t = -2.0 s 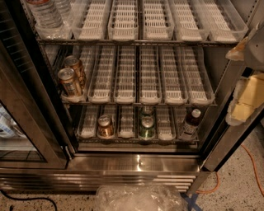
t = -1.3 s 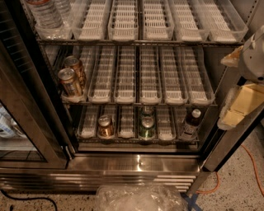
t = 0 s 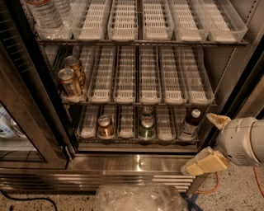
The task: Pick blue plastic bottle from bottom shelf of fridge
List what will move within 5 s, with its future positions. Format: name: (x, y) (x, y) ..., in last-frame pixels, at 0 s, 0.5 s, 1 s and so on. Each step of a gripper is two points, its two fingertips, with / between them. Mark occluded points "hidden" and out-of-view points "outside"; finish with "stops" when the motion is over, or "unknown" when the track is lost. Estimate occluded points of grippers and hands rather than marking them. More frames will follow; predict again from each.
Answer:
robot gripper: (183, 172)/(207, 115) (177, 166)/(205, 113) (166, 159)/(201, 114) (169, 152)/(212, 121) (181, 148)/(232, 133) (181, 149)/(232, 134) (181, 149)/(233, 135) (175, 155)/(225, 139) (170, 157)/(216, 144) (165, 159)/(208, 148) (164, 158)/(205, 147)

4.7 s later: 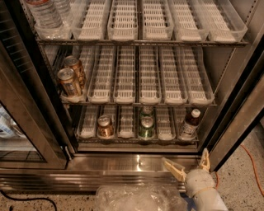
robot gripper: (163, 159)/(205, 149) (164, 157)/(205, 147) (166, 154)/(204, 144) (167, 150)/(202, 142) (171, 146)/(198, 140) (173, 141)/(196, 138) (174, 137)/(199, 133) (174, 132)/(198, 129) (174, 128)/(199, 125) (173, 124)/(199, 122) (173, 121)/(199, 119)

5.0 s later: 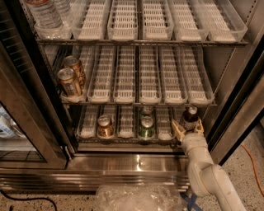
dark plastic bottle with white cap: (189, 121) (188, 121) (189, 121) (189, 121) (190, 122) (191, 123) (190, 123) (188, 124) (186, 129) (184, 132) (182, 131)
robot gripper: (173, 121)/(199, 119) (176, 120)/(198, 118) (178, 120)/(198, 119) (178, 121)/(199, 119) (179, 122)/(200, 121) (179, 122)/(200, 120) (178, 121)/(199, 118) (176, 122)/(197, 117) (174, 131)/(195, 119) (173, 140)/(192, 123) (172, 142)/(190, 120)

